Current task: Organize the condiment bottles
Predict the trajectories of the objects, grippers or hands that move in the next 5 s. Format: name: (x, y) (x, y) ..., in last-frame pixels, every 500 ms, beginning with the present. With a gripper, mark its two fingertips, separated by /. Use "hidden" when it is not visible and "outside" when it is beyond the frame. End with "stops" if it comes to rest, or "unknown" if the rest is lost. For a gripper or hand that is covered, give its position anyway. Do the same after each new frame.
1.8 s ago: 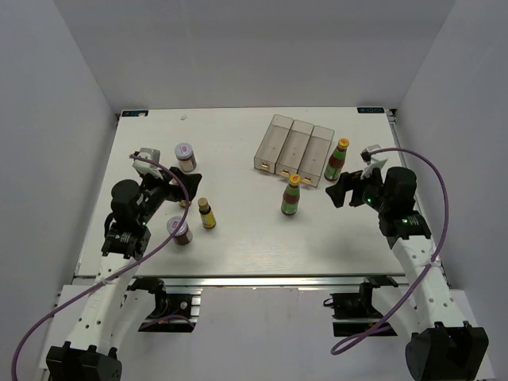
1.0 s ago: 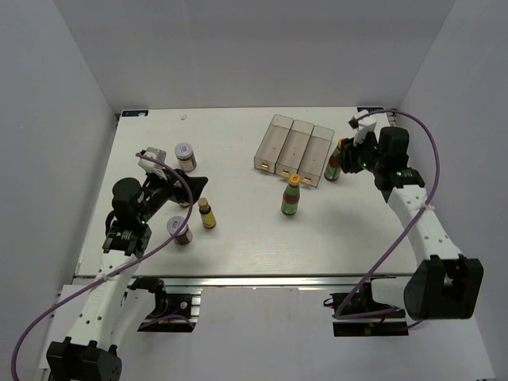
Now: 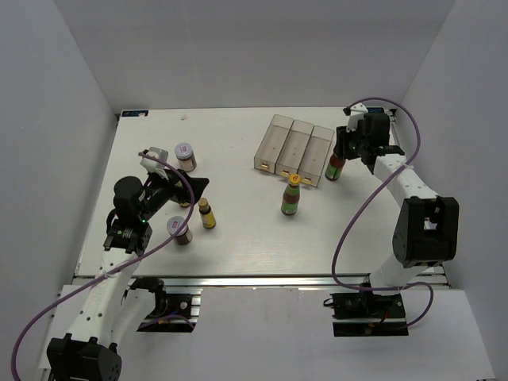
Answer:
red sauce bottle with green label: (337, 160) (340, 156) (309, 110) (287, 116) (277, 114) (277, 120) (277, 125) stops
robot's left gripper: (186, 172)/(208, 179) (187, 172)/(208, 180) (189, 173)/(210, 181) (190, 174)/(211, 182) (191, 175)/(212, 183) (192, 175)/(212, 184) (205, 172)/(225, 181) (265, 176)/(288, 188) (280, 174)/(307, 183) (281, 177)/(303, 185) (286, 176)/(297, 179)
robot's right gripper: (335, 150)/(345, 147) (335, 144)/(345, 140) (307, 98)/(317, 92) (281, 107)/(289, 101) (273, 105)/(280, 99) (273, 111)/(280, 106) (270, 118)/(283, 108) (290, 97)/(293, 95) (327, 138)/(337, 134) (329, 153)/(338, 151) (336, 156)/(346, 154)

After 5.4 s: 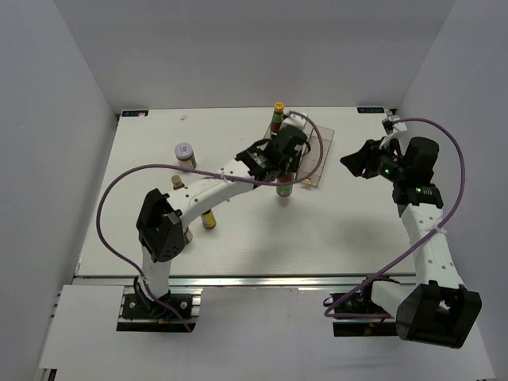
red sauce bottle with green label: (286, 175) (279, 137) (273, 136) (269, 138) stops
small yellow-label bottle: (206, 214) (206, 214) (206, 214) (206, 214) (206, 214) (206, 214) (206, 214) (206, 214) (206, 214) (207, 213) (219, 206)
robot's left gripper: (282, 155)/(293, 157) (272, 116)/(283, 118) (268, 115)/(278, 117) (265, 121)/(275, 123) (260, 114)/(284, 118) (217, 122)/(219, 122) (146, 158)/(176, 154) (140, 159)/(171, 153) (139, 164)/(169, 157) (138, 167)/(169, 160) (139, 171)/(169, 164)
robot's right gripper: (341, 158)/(349, 156) (340, 160)/(347, 158) (339, 161)/(346, 158) (339, 162)/(346, 159) (329, 170)/(343, 161) (254, 231)/(254, 223) (209, 219)/(220, 199) (202, 216)/(216, 198) (195, 214)/(206, 196) (198, 210)/(203, 200) (200, 207)/(203, 200)

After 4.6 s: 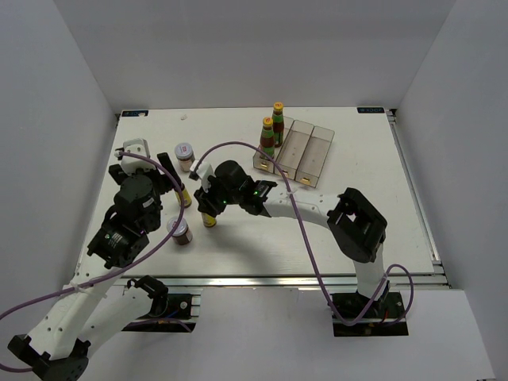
small yellow-label bottle: (207, 213) (221, 205) (260, 170) (290, 140) (296, 131) stops
robot's left gripper: (138, 167)/(169, 160) (140, 172)/(170, 165) (155, 177)/(185, 173) (159, 179)/(190, 176) (159, 179)/(189, 177) (163, 180)/(193, 179) (171, 183)/(199, 181) (162, 184)/(190, 179) (164, 182)/(188, 178) (171, 183)/(184, 180) (177, 182)/(186, 181)
robot's right gripper: (198, 209)/(203, 201) (203, 207)/(206, 200) (256, 149)/(262, 143) (289, 131)/(296, 127) (288, 120)/(294, 117) (291, 123)/(298, 121) (289, 128)/(308, 121) (333, 126)/(347, 123) (327, 154)/(339, 149) (330, 157)/(342, 152) (339, 159)/(351, 155)

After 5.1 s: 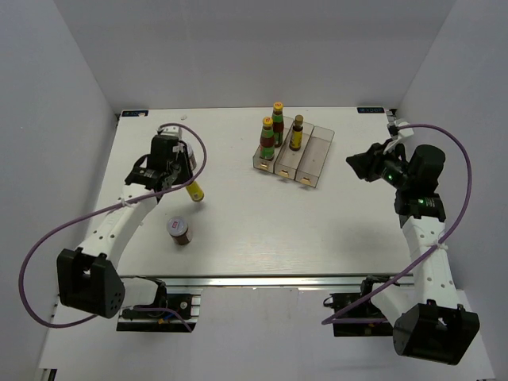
small yellow-label bottle: (191, 187) (262, 165) (280, 152) (289, 145) (287, 151) stops
dark jar with white lid: (179, 231) (179, 231) (179, 231) (179, 231) hidden (179, 231) (179, 231) (179, 231) (179, 231) (179, 231) (192, 230)
robot's left gripper: (182, 175)/(191, 173) (253, 147)/(262, 149) (283, 135)/(292, 138) (286, 132)/(294, 135) (280, 135)/(299, 141) (286, 119)/(305, 125) (164, 148)/(191, 147) (125, 188)/(155, 178) (105, 200)/(133, 184) (102, 203)/(129, 186) (100, 204)/(127, 187)
robot's right gripper: (347, 157)/(353, 155) (353, 159)/(353, 159) (350, 161)/(350, 161) (348, 164)/(348, 164) (347, 164)/(348, 164) (338, 175)/(340, 173) (243, 239)/(243, 211) (185, 248)/(195, 226) (175, 243)/(188, 223) (170, 239)/(183, 220) (178, 235)/(187, 220)

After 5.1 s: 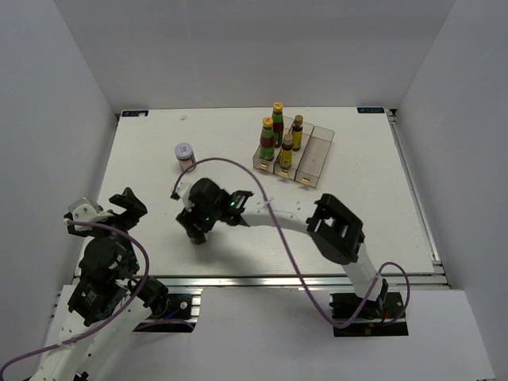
dark jar with white lid: (194, 230) (288, 159) (316, 143) (315, 134) (318, 134) (319, 140) (319, 146) stops
light-label jar with white lid: (186, 157) (186, 157) (186, 157) (186, 157) (186, 157) (186, 157) (186, 157) (186, 157) (186, 157) (187, 157) (213, 155)
robot's left gripper: (100, 204)/(127, 187) (110, 199)/(138, 185) (117, 196)/(146, 183) (118, 195)/(148, 183) (119, 194)/(148, 183) (132, 190)/(163, 182) (167, 172)/(196, 169) (170, 157)/(195, 150) (174, 165)/(197, 158) (178, 161)/(195, 157) (192, 162)/(210, 161)
robot's right gripper: (189, 233)/(198, 217) (281, 156)/(294, 147) (310, 139)/(325, 134) (309, 130)/(323, 126) (312, 131)/(328, 127) (313, 140)/(328, 136) (313, 137)/(332, 131) (325, 144)/(325, 144) (312, 193)/(323, 174) (311, 198)/(321, 178) (319, 182)/(319, 182)

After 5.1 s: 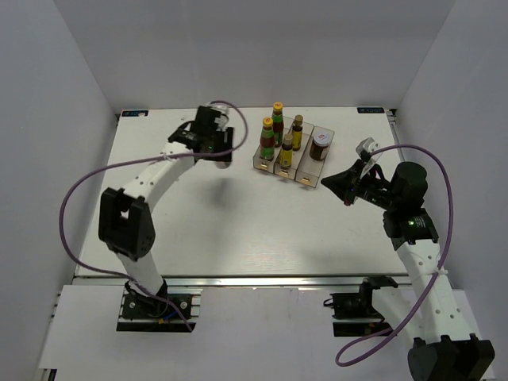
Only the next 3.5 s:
light-label jar with white lid: (221, 154) (290, 159) (307, 161) (311, 161) stops
robot's left gripper: (212, 156)/(231, 158) (275, 158)/(292, 167) (304, 164)/(319, 174) (304, 149)/(320, 159) (301, 158)/(317, 167) (302, 149)/(323, 161) (296, 135)/(296, 135) (200, 178)/(227, 188)
robot's right gripper: (321, 179)/(321, 179) (343, 164)/(343, 164) (350, 162)/(350, 162) (348, 163)/(348, 163) (348, 164)/(348, 164) (347, 164)/(347, 164) (335, 168)/(354, 161) (324, 180)/(344, 172)

